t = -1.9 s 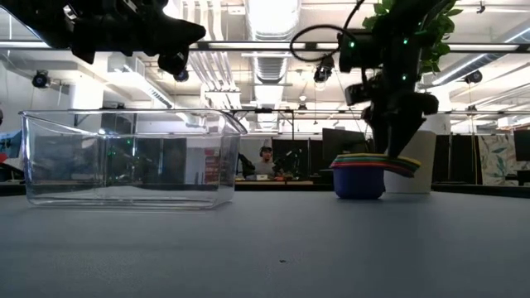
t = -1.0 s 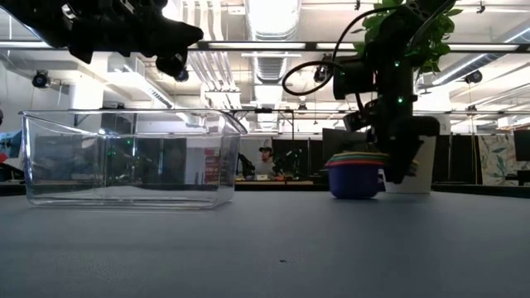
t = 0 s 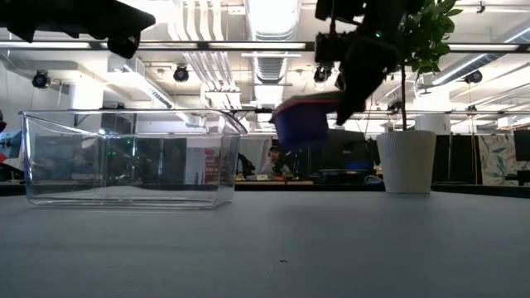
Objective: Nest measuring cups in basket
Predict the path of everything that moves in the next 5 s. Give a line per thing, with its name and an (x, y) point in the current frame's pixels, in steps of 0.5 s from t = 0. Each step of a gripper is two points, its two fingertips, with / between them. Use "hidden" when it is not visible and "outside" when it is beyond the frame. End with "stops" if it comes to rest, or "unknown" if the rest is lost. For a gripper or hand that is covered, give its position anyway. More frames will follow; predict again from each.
purple measuring cup with nested cups: (306, 121) (256, 69) (200, 74) (178, 112) (208, 96) (276, 108) (291, 142) (305, 170) (312, 174) stops
yellow measuring cup: (311, 103) hidden (180, 104) (118, 186) (93, 192) stops
robot's left gripper: (152, 18)/(152, 18) (149, 16)/(149, 16) (142, 10)/(142, 10) (130, 9)/(130, 9) (130, 10)/(130, 10) (131, 11)/(131, 11) (138, 17)/(138, 17) (142, 21)/(142, 20) (142, 21)/(142, 21) (148, 26)/(148, 26) (142, 48)/(142, 48)
robot's right gripper: (343, 120)/(341, 121) (292, 79)/(291, 82) (239, 78)/(239, 80) (210, 115)/(210, 115) (241, 92)/(241, 92) (313, 95)/(313, 94) (332, 144)/(332, 142) (338, 165)/(337, 154) (348, 139)/(345, 130) (231, 46)/(238, 48) (193, 93)/(198, 96)

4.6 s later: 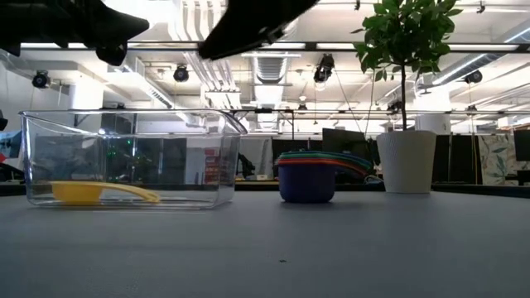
robot's left gripper: (148, 26)/(148, 26) (143, 53)/(143, 53) (144, 93)/(144, 93) (110, 131)/(103, 127) (111, 167)/(92, 165) (118, 183)/(99, 183) (112, 181)/(93, 180) (118, 169)/(98, 168) (125, 166)/(110, 165) (136, 154)/(122, 151) (120, 178)/(106, 175)
robot's right gripper: (211, 58)/(218, 59) (203, 80)/(207, 85) (277, 27)/(275, 40) (309, 8)/(303, 26) (303, 22)/(298, 38) (299, 34)/(294, 49) (299, 32)/(294, 47) (299, 33)/(294, 48) (299, 33)/(294, 48) (299, 33)/(294, 48) (301, 37)/(295, 52)

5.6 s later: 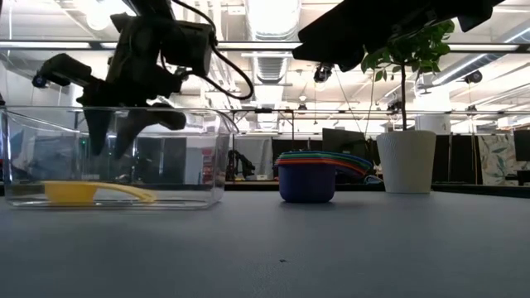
yellow measuring cup: (87, 192) (87, 192) (87, 192) (87, 192) (93, 186) (109, 172) (145, 131) (187, 83) (238, 90) (293, 103) (311, 114)
robot's left gripper: (111, 160)/(97, 156) (113, 159)/(98, 157) (104, 156)/(89, 155) (105, 184)/(78, 182) (103, 190)/(91, 189) (107, 170)/(107, 170) (140, 111)/(140, 111) (180, 76)/(180, 76) (227, 87)/(227, 87) (295, 84)/(295, 84) (290, 118)/(290, 118)
robot's right gripper: (301, 39)/(296, 53) (301, 39)/(296, 54) (301, 40)/(296, 54) (301, 40)/(296, 54) (301, 40)/(296, 55) (301, 40)/(296, 55) (298, 47)/(296, 59) (285, 31)/(288, 37) (306, 37)/(307, 42) (362, 11)/(364, 14) (384, 12)/(385, 13)

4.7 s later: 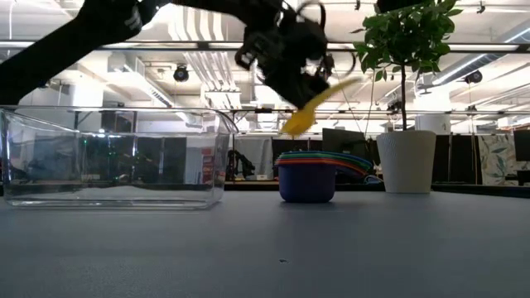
yellow measuring cup: (310, 113) (311, 114) (316, 124) (311, 129) (319, 147) (323, 157) stops
robot's left gripper: (298, 104)/(298, 104) (299, 109)/(299, 109) (305, 117)/(305, 117) (302, 122)/(301, 121) (299, 125)/(292, 119) (252, 43)/(252, 42) (203, 27)/(203, 27) (169, 33)/(169, 33) (171, 39)/(171, 39) (171, 44)/(171, 44) (144, 24)/(144, 24)
robot's right gripper: (379, 6)/(380, 9) (383, 12)/(385, 13) (385, 16)/(386, 17) (385, 18)/(386, 18) (385, 20)/(387, 20) (372, 58)/(369, 60) (345, 98)/(341, 99) (349, 132)/(342, 139) (352, 161)/(340, 158) (349, 165)/(333, 164) (356, 181)/(339, 179)

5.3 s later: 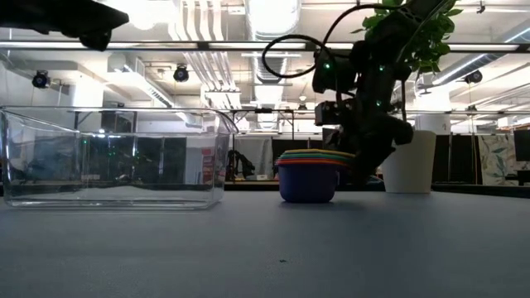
purple measuring cup with nested cups: (314, 175) (304, 171) (308, 175) (308, 175) (308, 175) (305, 175) (300, 174) (298, 171) (294, 169) (291, 150) (252, 119)
yellow measuring cup: (323, 157) (310, 152) (315, 157) (315, 157) (315, 157) (312, 157) (306, 154) (303, 150) (298, 147) (295, 128) (257, 98)
robot's left gripper: (128, 19)/(128, 19) (115, 16)/(115, 16) (114, 19)/(114, 19) stops
robot's right gripper: (355, 184)/(343, 183) (345, 171)/(339, 171) (351, 171)/(341, 172) (342, 162)/(332, 163) (344, 165)/(334, 166) (347, 176)/(337, 177) (337, 181)/(332, 181) (334, 175)/(329, 175) (331, 174)/(325, 173) (323, 152)/(318, 152) (306, 109)/(302, 111)

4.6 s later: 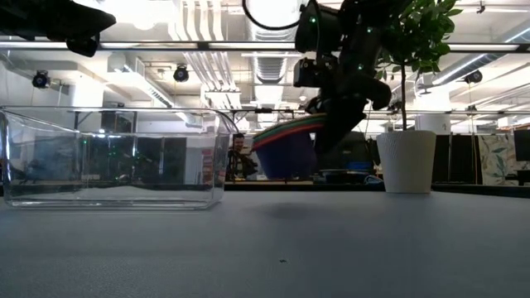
purple measuring cup with nested cups: (291, 146) (242, 113) (194, 79) (149, 97) (133, 122) (135, 144) (137, 166) (136, 168) stops
yellow measuring cup: (295, 124) (247, 91) (200, 58) (156, 77) (140, 102) (143, 122) (146, 142) (144, 145) stops
clear plastic bin: (115, 157) (115, 157) (115, 157) (115, 157) (124, 156) (140, 154) (155, 152) (158, 156) (161, 159) stops
robot's left gripper: (114, 21)/(114, 21) (114, 21)/(114, 21) (114, 21)/(114, 21) (114, 25)/(114, 25) (114, 25)/(114, 25) (114, 25)/(114, 25) (113, 25)/(113, 25) (112, 23)/(112, 23) (102, 10)/(102, 10) (102, 8)/(102, 8) outside
robot's right gripper: (324, 150)/(319, 150) (294, 98)/(291, 100) (228, 90)/(229, 92) (177, 109)/(181, 112) (171, 141)/(175, 143) (176, 159)/(180, 160) (192, 141)/(195, 145) (193, 130)/(196, 137) (227, 58)/(226, 70) outside outside

